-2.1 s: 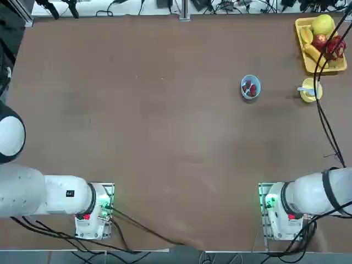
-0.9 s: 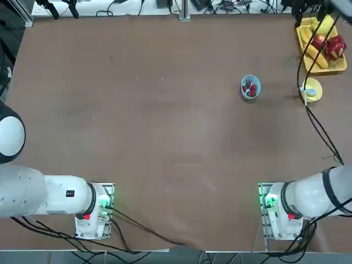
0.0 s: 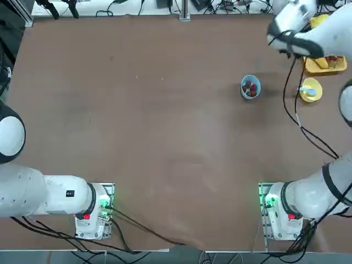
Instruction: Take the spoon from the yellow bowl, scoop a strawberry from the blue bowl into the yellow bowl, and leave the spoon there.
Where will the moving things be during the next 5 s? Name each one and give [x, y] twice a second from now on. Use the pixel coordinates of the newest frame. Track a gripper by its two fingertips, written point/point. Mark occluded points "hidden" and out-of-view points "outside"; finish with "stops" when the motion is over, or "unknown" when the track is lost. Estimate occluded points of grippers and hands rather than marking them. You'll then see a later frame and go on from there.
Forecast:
right gripper: [288, 57]/[308, 54] [293, 69]/[309, 61] [295, 80]/[306, 69] [296, 90]/[303, 77] [296, 93]/[302, 80] [296, 95]/[301, 82] stops

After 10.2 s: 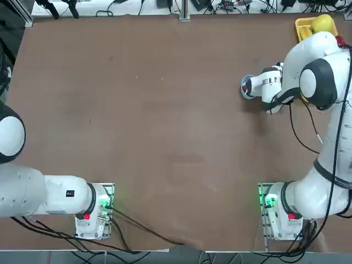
light blue plastic spoon: hidden hidden hidden [303, 64] [286, 67] [263, 69] [250, 71] [246, 73] [250, 76] [251, 79] [251, 81]
right gripper: [299, 91]/[300, 87] [299, 89]/[300, 85] [298, 80]/[299, 77] [293, 62]/[295, 60] [281, 57]/[284, 56] [263, 58]/[267, 57] [249, 62]/[254, 63] [248, 63]/[252, 64] [252, 65]/[257, 66] [253, 69]/[258, 69] [254, 70]/[259, 69]

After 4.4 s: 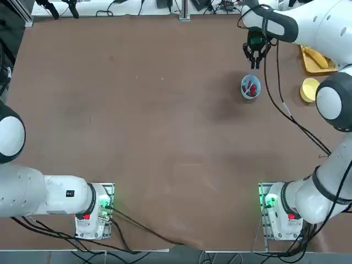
light blue plastic spoon: [251, 79] [251, 80] [251, 80] [249, 80] [248, 81] [247, 82] [248, 84] stops
right gripper: [253, 69]/[257, 69] [254, 70]/[258, 69] [253, 70]/[258, 69] [252, 70]/[257, 69] [251, 71]/[256, 70] [250, 73]/[255, 72] [250, 75]/[255, 74] [249, 76]/[253, 75] [248, 77]/[252, 76] [247, 78]/[250, 76] [245, 79]/[249, 77]

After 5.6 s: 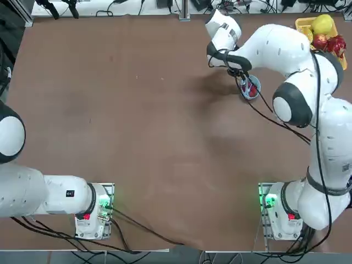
right gripper: [243, 80]/[246, 78] [241, 80]/[244, 78] [240, 81]/[242, 78] [238, 82]/[241, 79] [238, 83]/[241, 80] [238, 84]/[240, 81] [238, 85]/[240, 82] stops

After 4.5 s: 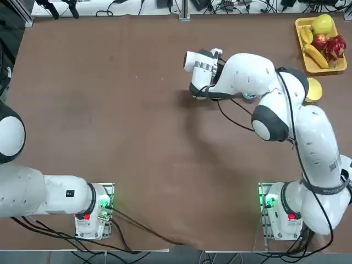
right gripper: [237, 86]/[238, 83] [238, 87]/[239, 84] [239, 88]/[240, 85] [240, 89]/[241, 85] [240, 88]/[241, 85] [240, 88]/[241, 85] [241, 88]/[241, 84] [242, 86]/[242, 82] [244, 82]/[244, 79] [252, 76]/[252, 73] [263, 67]/[264, 63]

